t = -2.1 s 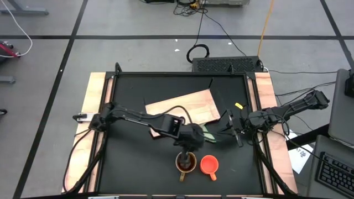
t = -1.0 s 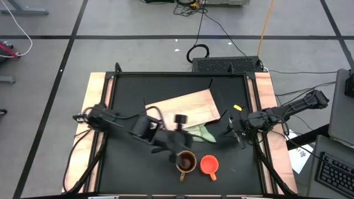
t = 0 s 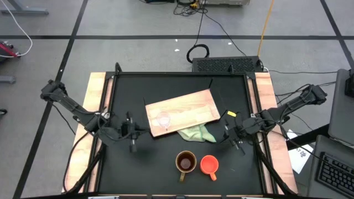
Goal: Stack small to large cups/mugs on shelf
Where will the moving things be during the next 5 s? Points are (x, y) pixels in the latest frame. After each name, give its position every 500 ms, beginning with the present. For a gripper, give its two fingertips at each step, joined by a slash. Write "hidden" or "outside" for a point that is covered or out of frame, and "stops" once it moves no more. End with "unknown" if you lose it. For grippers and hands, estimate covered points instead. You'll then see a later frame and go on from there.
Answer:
orange mug: (209, 166) (209, 166) (209, 166) (209, 166) (209, 166) (209, 165) (209, 162) (207, 155) (201, 138) (192, 123) (186, 112)
left gripper: (149, 131)/(149, 129) (144, 128)/(144, 127) (142, 128)/(142, 127) (143, 129)/(143, 128) (143, 130)/(143, 128) (143, 130)/(143, 129) stops
right gripper: (218, 144)/(217, 143) (219, 146)/(217, 143) (216, 151)/(213, 146) (212, 158)/(207, 151) (209, 161)/(202, 154) (209, 159)/(204, 154) (209, 155)/(206, 152) (206, 146)/(203, 144) (199, 128)/(196, 125) (189, 114)/(187, 112) (185, 104)/(182, 102)

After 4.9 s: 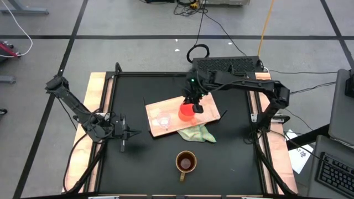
right gripper: (185, 104)/(183, 102) (182, 104)/(180, 102) (184, 104)/(181, 102) (184, 105)/(182, 102) (184, 106)/(181, 104) (183, 107)/(181, 104) (183, 108)/(180, 105) (184, 109)/(180, 105) (189, 114)/(185, 108) (194, 120)/(192, 113) (204, 126)/(202, 121)

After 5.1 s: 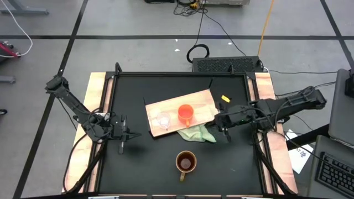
left gripper: (142, 135)/(142, 134) (142, 135)/(142, 134) (142, 135)/(142, 134) (142, 135)/(142, 134) (148, 145)/(148, 143) (173, 142)/(173, 139) (179, 151)/(183, 144) (178, 155)/(183, 149) (177, 158)/(184, 154) (178, 158)/(182, 157) (180, 157)/(183, 158)
right gripper: (206, 127)/(205, 123) (211, 132)/(210, 130) (215, 138)/(215, 137) (216, 138)/(216, 137) (218, 140)/(218, 138) (224, 141)/(223, 140) stops

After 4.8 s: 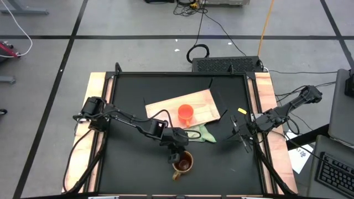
brown ceramic mug: (183, 163) (189, 167) (203, 138) (209, 114) (210, 97) (208, 99) (206, 100) (206, 102) (206, 105) stops
left gripper: (178, 156)/(181, 157) (183, 158)/(186, 159) (195, 129)/(198, 130) (201, 105)/(204, 106) (203, 88)/(206, 90) (201, 90)/(204, 92) (200, 91)/(203, 93) (200, 94)/(202, 96) (200, 97)/(202, 99) (199, 99)/(203, 100) (197, 99)/(205, 99)

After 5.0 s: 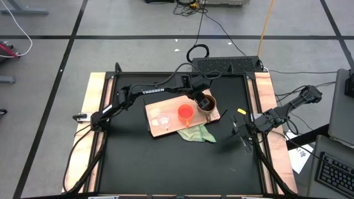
left gripper: (197, 99)/(205, 99) (194, 96)/(200, 95) (190, 93)/(196, 90) (171, 107)/(173, 101) (153, 117)/(153, 115) (146, 119)/(146, 118) (142, 119)/(142, 118) (137, 119)/(137, 118) (137, 120)/(137, 119) stops
right gripper: (223, 141)/(222, 139) (224, 141)/(223, 139) (224, 141)/(224, 139) (228, 139)/(227, 137) (227, 136)/(226, 135) (226, 133)/(226, 132) (226, 130)/(226, 129) (225, 128)/(225, 127) (224, 130)/(224, 129) (223, 133)/(223, 132) (224, 135)/(224, 134)

